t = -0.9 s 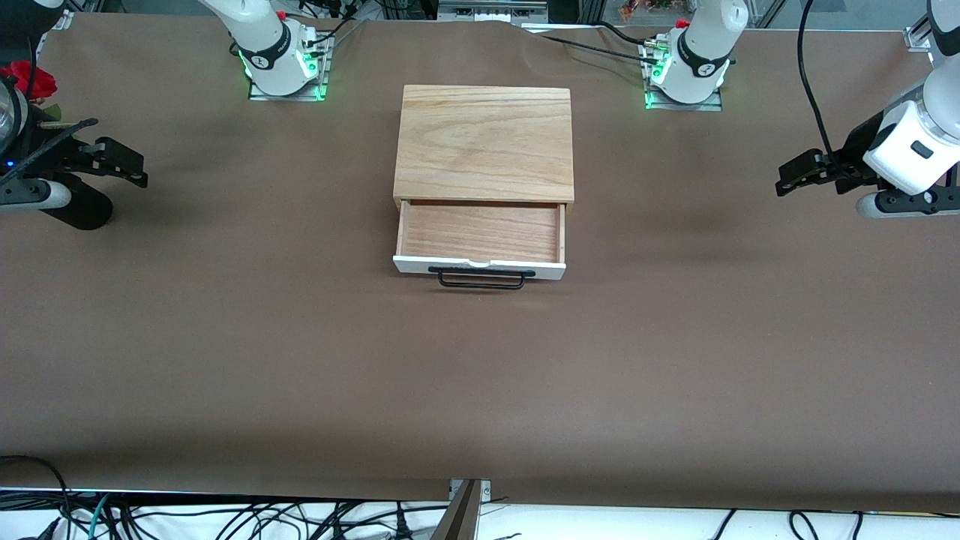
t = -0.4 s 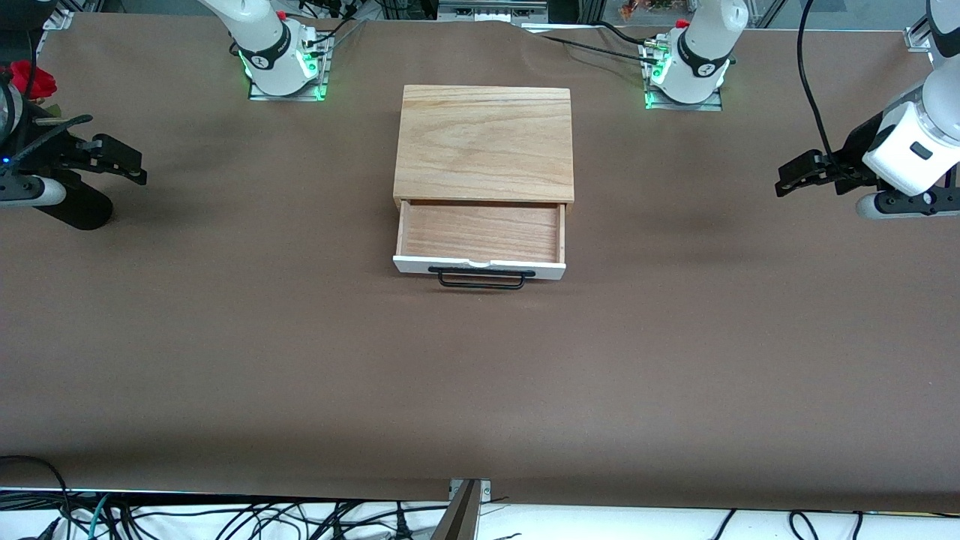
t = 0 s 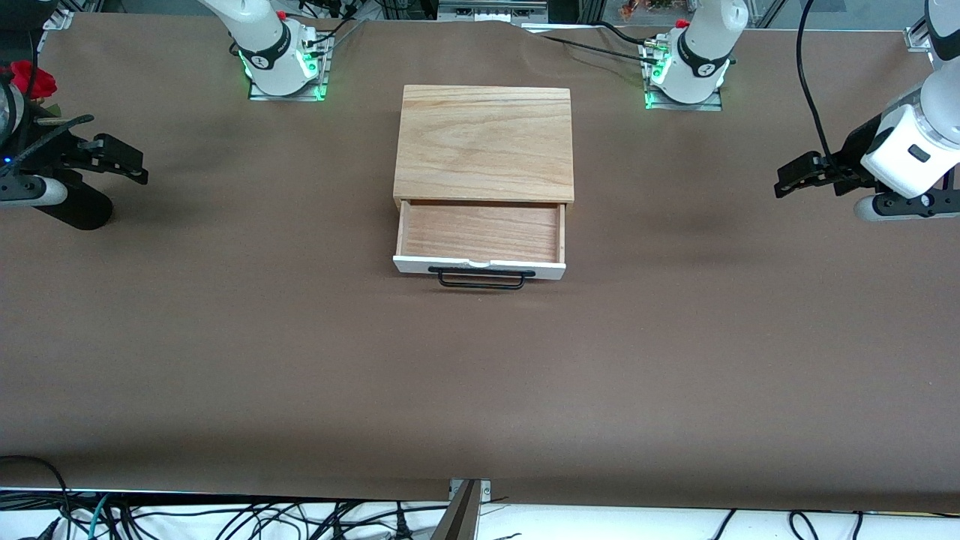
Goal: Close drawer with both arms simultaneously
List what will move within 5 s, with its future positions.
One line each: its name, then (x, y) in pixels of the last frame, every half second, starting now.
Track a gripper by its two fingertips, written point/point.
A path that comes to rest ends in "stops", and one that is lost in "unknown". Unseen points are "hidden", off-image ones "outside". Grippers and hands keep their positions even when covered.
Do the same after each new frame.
robot's left gripper: (777, 192)/(832, 190) (776, 192)/(831, 190) (776, 193)/(831, 190) (776, 193)/(831, 190) (776, 193)/(831, 190) (776, 193)/(831, 191) (745, 200)/(799, 201) (704, 224)/(755, 228) (655, 255)/(699, 259) (564, 272)/(606, 281) (547, 286)/(588, 294)
robot's right gripper: (83, 182)/(143, 179) (85, 182)/(144, 179) (85, 182)/(145, 179) (86, 182)/(145, 179) (88, 183)/(147, 179) (96, 185)/(154, 181) (102, 187)/(160, 182) (149, 204)/(199, 197) (235, 234)/(277, 223) (306, 267)/(343, 258) (370, 291)/(402, 287)

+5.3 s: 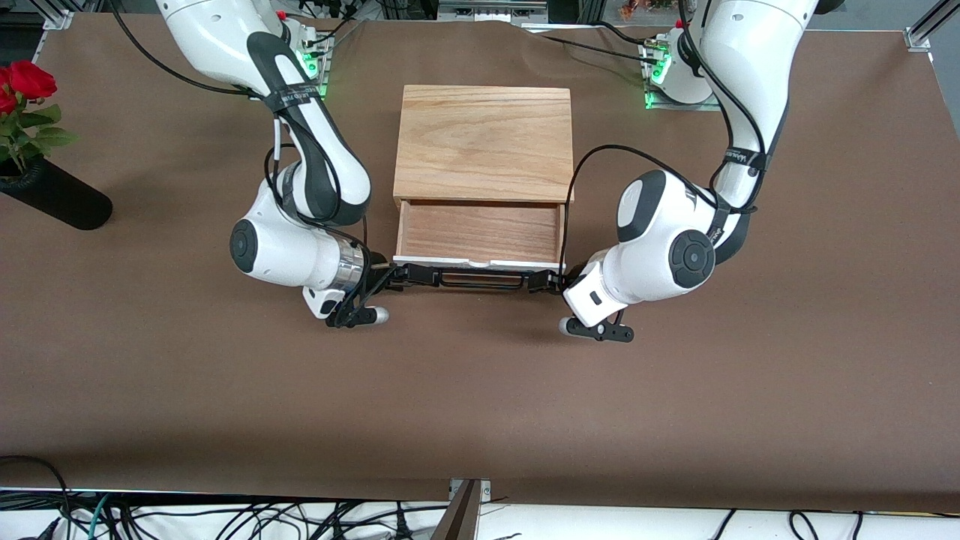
wooden drawer with white front and black handle: (480, 234) (480, 233) (480, 232) (482, 223) (483, 199) (483, 180) stops
robot's left gripper: (530, 288)/(570, 295) (515, 279)/(554, 287) (513, 274)/(552, 282) (515, 263)/(553, 270) (516, 234)/(555, 242) (517, 207)/(555, 217) (515, 204)/(553, 214) (511, 204)/(549, 217) (560, 254)/(601, 263) (647, 284)/(695, 289) (779, 256)/(835, 254)
robot's right gripper: (402, 287)/(435, 283) (402, 283)/(435, 280) (403, 280)/(436, 276) (406, 269)/(439, 267) (412, 244)/(445, 242) (416, 222)/(449, 219) (405, 224)/(438, 221) (315, 253)/(354, 248) (208, 201)/(258, 192) (130, 185)/(190, 181) (109, 182)/(170, 179)

